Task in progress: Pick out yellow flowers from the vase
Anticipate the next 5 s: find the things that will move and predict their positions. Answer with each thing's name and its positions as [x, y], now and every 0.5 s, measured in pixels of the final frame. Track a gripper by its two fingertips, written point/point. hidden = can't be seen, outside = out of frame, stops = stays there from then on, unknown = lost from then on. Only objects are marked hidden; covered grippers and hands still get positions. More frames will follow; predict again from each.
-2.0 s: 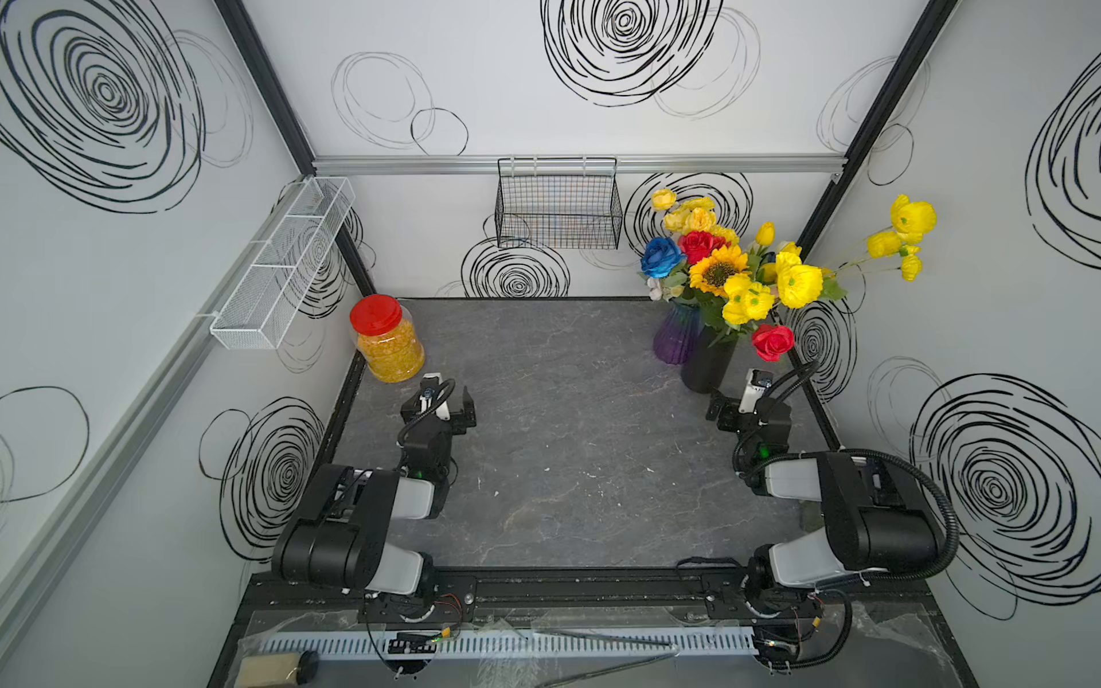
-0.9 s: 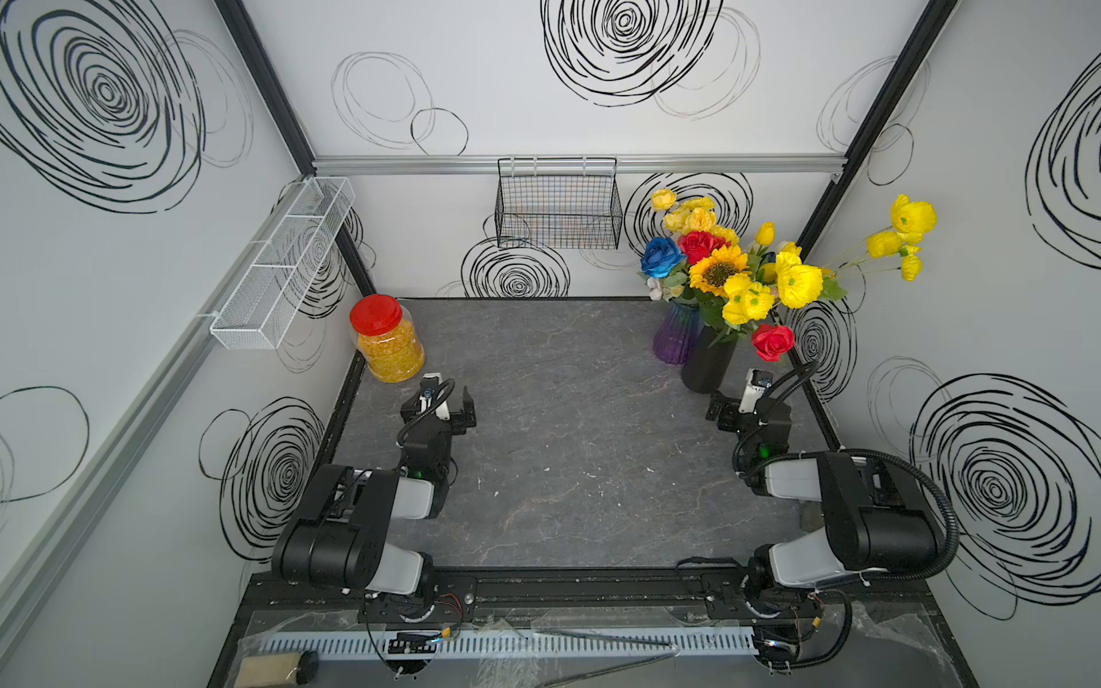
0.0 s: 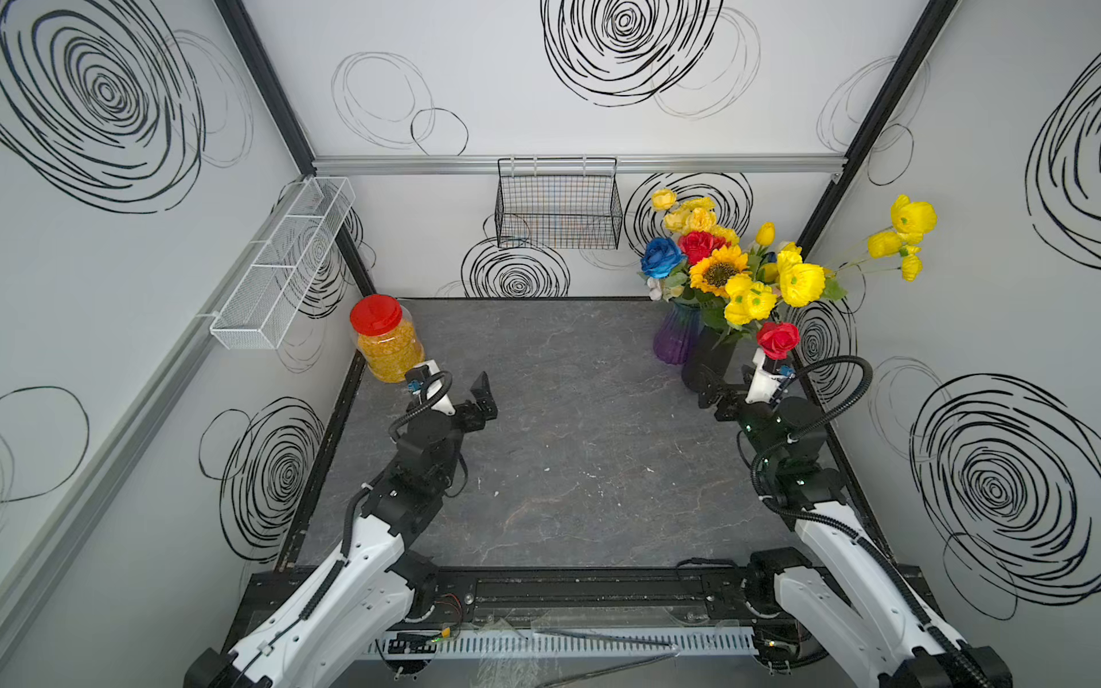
black vase: [709, 356] [709, 356] [709, 356] [709, 356] [708, 355] [707, 356] [695, 364] [657, 374] [611, 371] [585, 361] [578, 355]
yellow poppy stem: [836, 279] [836, 279] [836, 279] [836, 279] [833, 277] [832, 278] [824, 286] [774, 288] [708, 283] [672, 275] [661, 271]
yellow poppy stem: [757, 315] [757, 315] [757, 315] [757, 315] [755, 313] [755, 316] [745, 330] [697, 336] [627, 333] [578, 322] [566, 315]
left gripper: [425, 370]/[483, 372] [437, 397]/[492, 402] [433, 416]/[487, 416] stops
right gripper: [704, 373]/[760, 365] [716, 384]/[766, 375] [712, 365]/[755, 358] [708, 356]/[748, 349] [704, 351]/[742, 345] [702, 351]/[737, 346] [692, 361]/[725, 352] [656, 373]/[686, 357] [609, 373]/[636, 354] [582, 364]/[609, 346] [571, 359]/[601, 343]

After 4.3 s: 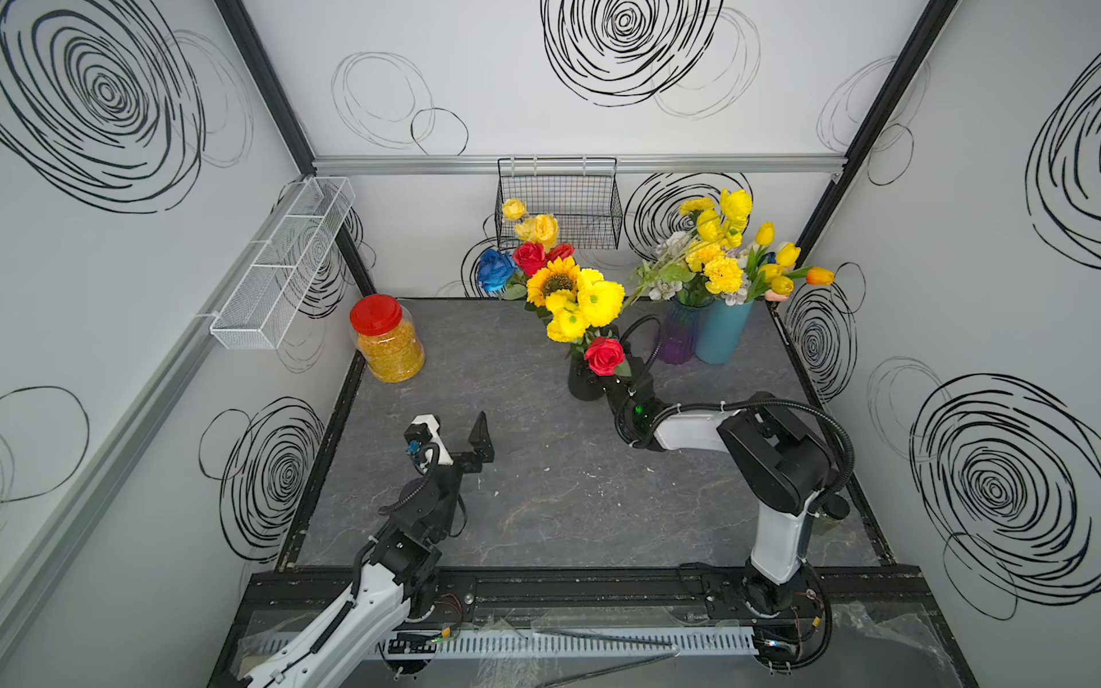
black vase: [588, 363] [581, 357] [573, 351] stops
yellow poppy stem: [676, 277] [665, 272] [654, 268] [643, 263] [645, 263] [645, 263] [645, 263] [645, 261] [644, 251] [642, 240] [655, 215]
yellow poppy stem: [583, 325] [571, 318] [558, 310] [545, 303] stops
left gripper: [430, 415]/[483, 409] [430, 415]/[483, 409] [430, 415]/[483, 409] [430, 415]/[483, 409] [432, 415]/[486, 412] [447, 418]/[501, 421] [467, 423]/[520, 432] stops
right gripper: [587, 366]/[612, 347] [576, 361]/[604, 344] [565, 356]/[596, 341] [554, 351]/[588, 337] [581, 355]/[615, 337] [593, 335]/[624, 321] [593, 304]/[618, 298] [590, 294]/[607, 289] [592, 286]/[604, 281] [593, 277]/[602, 273] [602, 259]/[609, 255]

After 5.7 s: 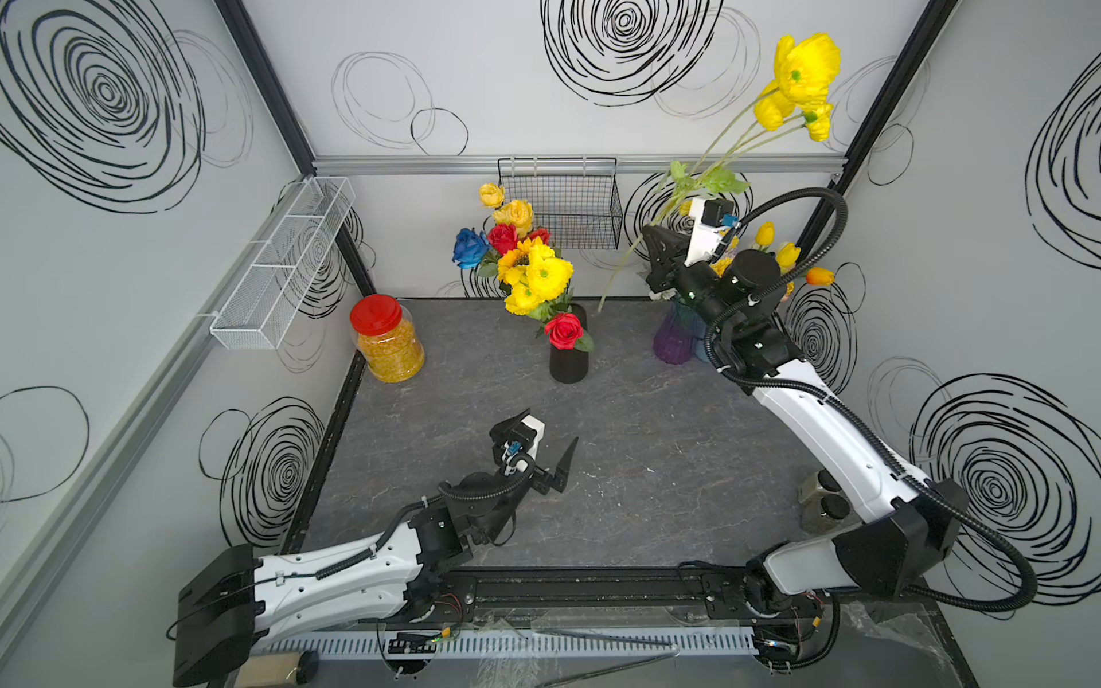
yellow poppy stem: [719, 169] [783, 212] [685, 301] [667, 322] [664, 323] [573, 292] [409, 286] [416, 337] [460, 377] [463, 402] [456, 409]
left gripper: [525, 409]/[578, 437] [569, 397]/[621, 433] [600, 385]/[645, 425] [612, 401]/[631, 423] [609, 409]/[616, 418] [547, 397]/[559, 399] [433, 382]/[446, 382] [421, 385]/[434, 384] [450, 400]/[462, 399] [453, 413]/[466, 412] [444, 412]/[462, 410]
right gripper: [642, 229]/[649, 224] [674, 279]/[681, 273] [628, 377]/[633, 370] [623, 397]/[628, 390] [616, 408]/[628, 392] [628, 418]/[650, 387] [626, 402]/[652, 373] [632, 398]/[665, 367] [639, 395]/[677, 366] stops

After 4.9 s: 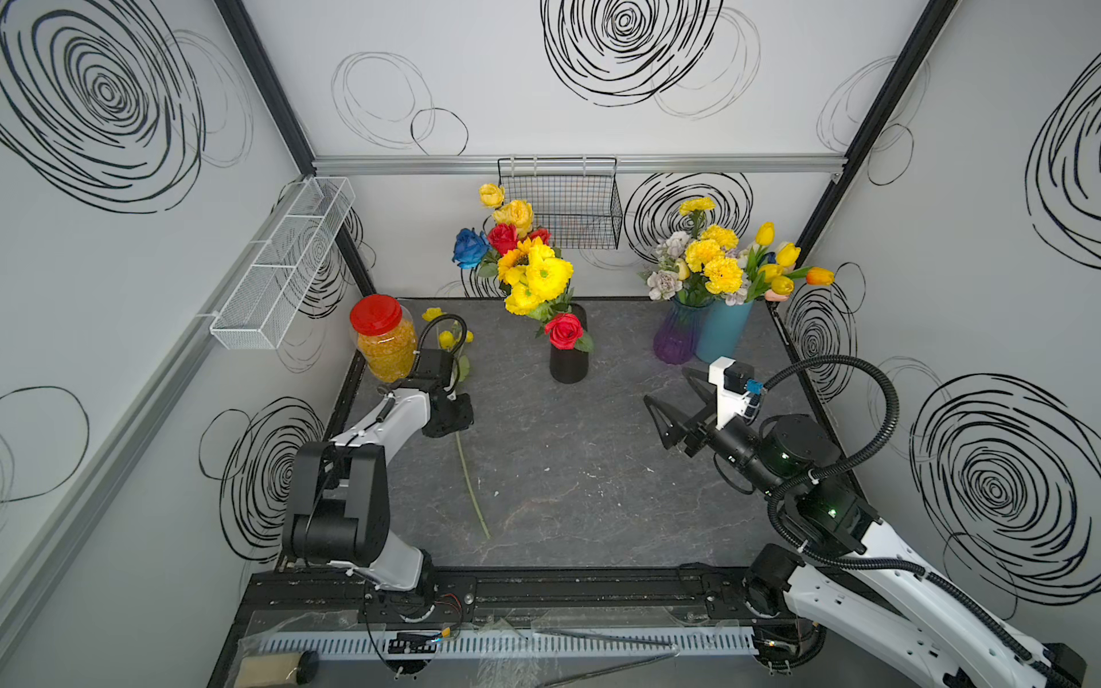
yellow poppy stem: [547, 303] [547, 303] [547, 303] [547, 303] [547, 303] [547, 303] [547, 302] [545, 298] [542, 291] [550, 283] [563, 273]
left gripper: [447, 416]/[461, 415] [430, 396]/[468, 392] [418, 390]/[470, 389] [410, 394]/[462, 393] stops
right gripper: [645, 396]/[683, 368] [652, 378]/[695, 363] [635, 363]/[676, 349] [608, 345]/[633, 328] [585, 328]/[594, 310] [576, 319]/[576, 302] [572, 313]/[574, 301] [567, 308]/[571, 301] stops

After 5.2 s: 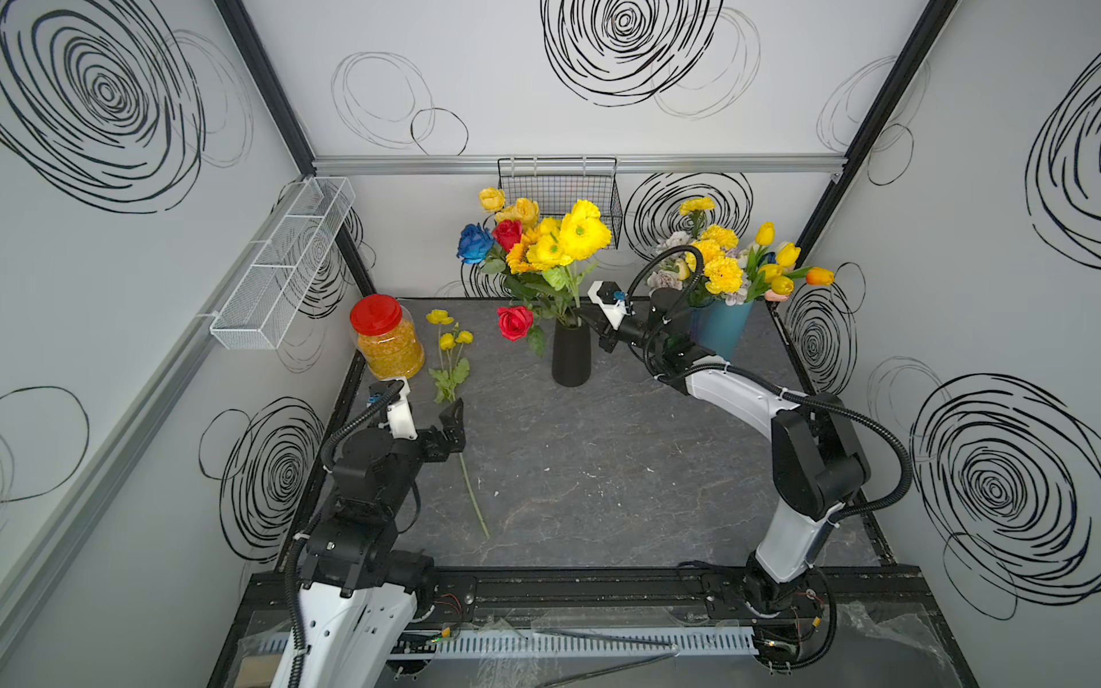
yellow poppy stem: [569, 268] [589, 256] [600, 246] [636, 212] [697, 153] [697, 198] [682, 269] [667, 341] [647, 332] [627, 323] [582, 312]
left gripper: [409, 399]/[463, 397] [409, 399]/[463, 397] [409, 399]/[463, 397] [419, 400]/[473, 400] [440, 402]/[495, 406] [489, 403]/[535, 417] [544, 405]/[581, 430] [600, 406]/[626, 442] [591, 410]/[611, 435] [582, 415]/[597, 429] [555, 414]/[565, 418]
right gripper: [576, 303]/[580, 296] [580, 302]/[583, 296] [583, 296]/[587, 290] [599, 279]/[603, 272] [624, 250]/[629, 243] [626, 297]/[631, 290] [622, 363]/[627, 356] [618, 428]/[623, 421] [622, 428]/[633, 414] [626, 427]/[642, 407] [630, 425]/[652, 399]

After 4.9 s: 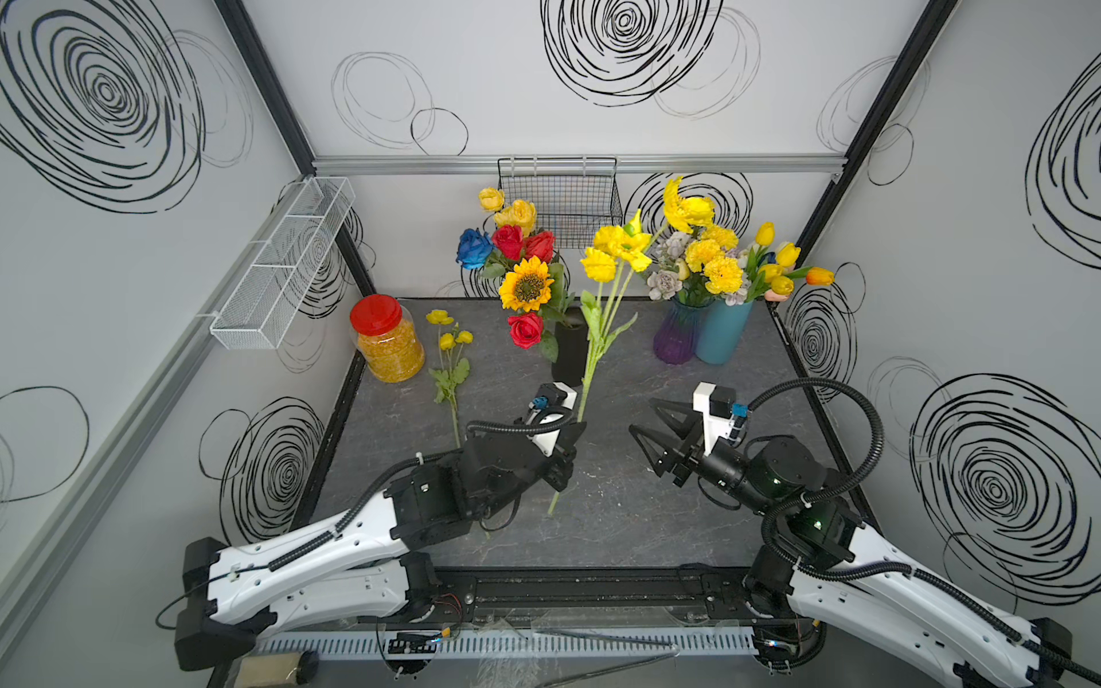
yellow poppy stem: [611, 316] [469, 296] [432, 341] [465, 394] [477, 406] stops
left gripper: [575, 418]/[585, 423] [475, 397]/[487, 397] [439, 397]/[451, 397] [466, 418]/[477, 418] [476, 426]/[487, 425] [468, 427]/[485, 425] [455, 414]/[483, 413] [442, 401]/[482, 401] [432, 402]/[482, 404] stops
right gripper: [630, 427]/[650, 401] [632, 418]/[660, 392] [635, 415]/[671, 392] [658, 401]/[702, 391] [667, 400]/[713, 392] [665, 398]/[710, 389] [656, 390]/[702, 380] [647, 382]/[693, 372] [599, 350]/[634, 331] [568, 332]/[584, 308] [550, 320]/[564, 302]

